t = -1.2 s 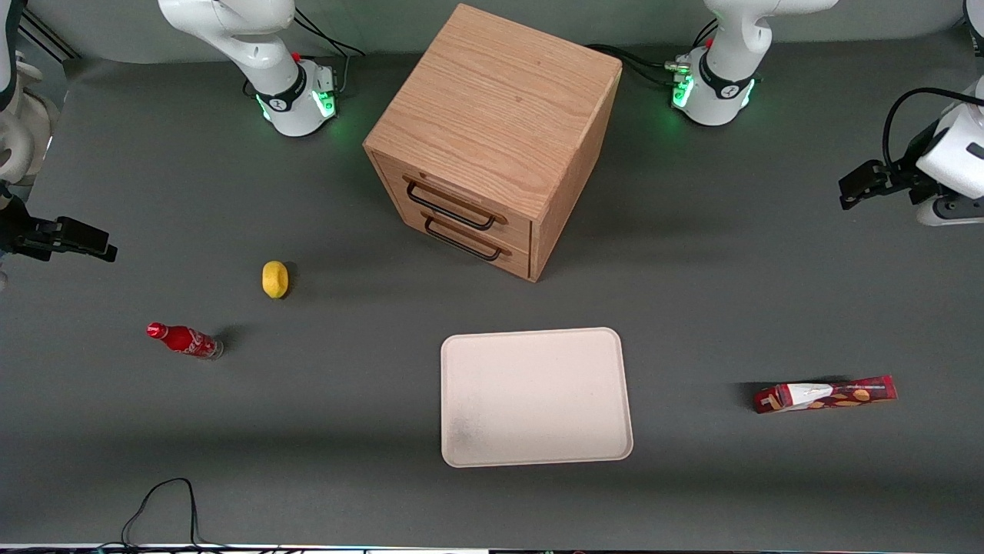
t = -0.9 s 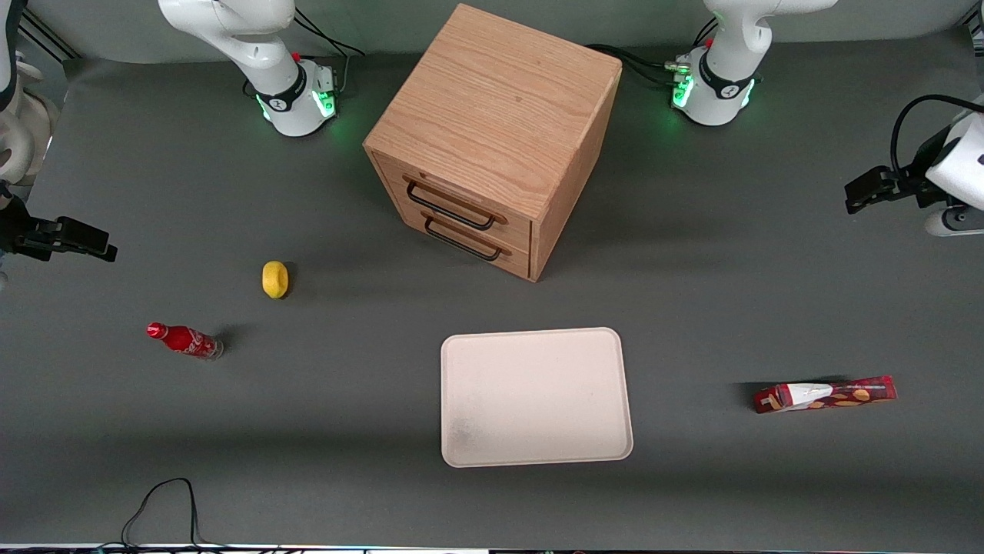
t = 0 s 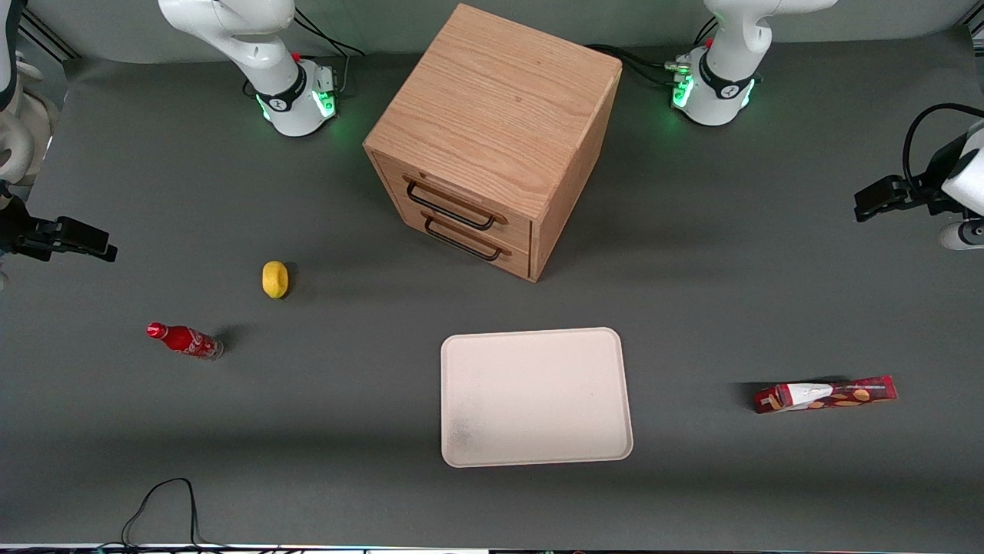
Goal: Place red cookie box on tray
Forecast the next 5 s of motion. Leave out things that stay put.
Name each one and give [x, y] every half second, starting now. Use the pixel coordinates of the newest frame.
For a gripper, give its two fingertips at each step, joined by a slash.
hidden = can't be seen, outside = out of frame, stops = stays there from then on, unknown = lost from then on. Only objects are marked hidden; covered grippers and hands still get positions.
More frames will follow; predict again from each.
gripper: [858, 216]/[925, 210] [857, 218]/[923, 211] [861, 223]/[929, 216] [867, 230]/[937, 225] [902, 244]/[977, 263] outside [946, 287]/[981, 347] [871, 334]/[886, 386] [840, 362]/[849, 410] [824, 366]/[831, 412] [826, 365]/[833, 409]

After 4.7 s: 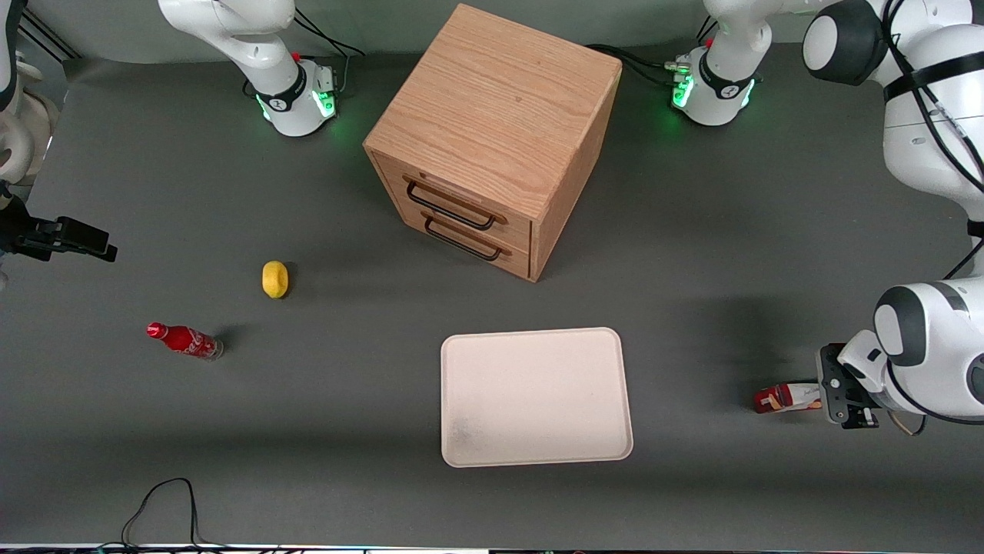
red cookie box: [826, 394] [826, 394] [827, 390] [861, 377] [925, 313] [861, 320] [742, 325] [665, 364] [607, 392] [603, 392] [598, 392]
gripper: [823, 364]/[830, 410] [825, 376]/[830, 403] [827, 391]/[827, 392] [870, 376]/[870, 378] [953, 304]/[954, 306] [886, 310]/[888, 311] [716, 320]/[717, 321] [622, 379]/[623, 379] [600, 391]/[602, 391] [598, 391]/[599, 391] [588, 396]/[619, 393]

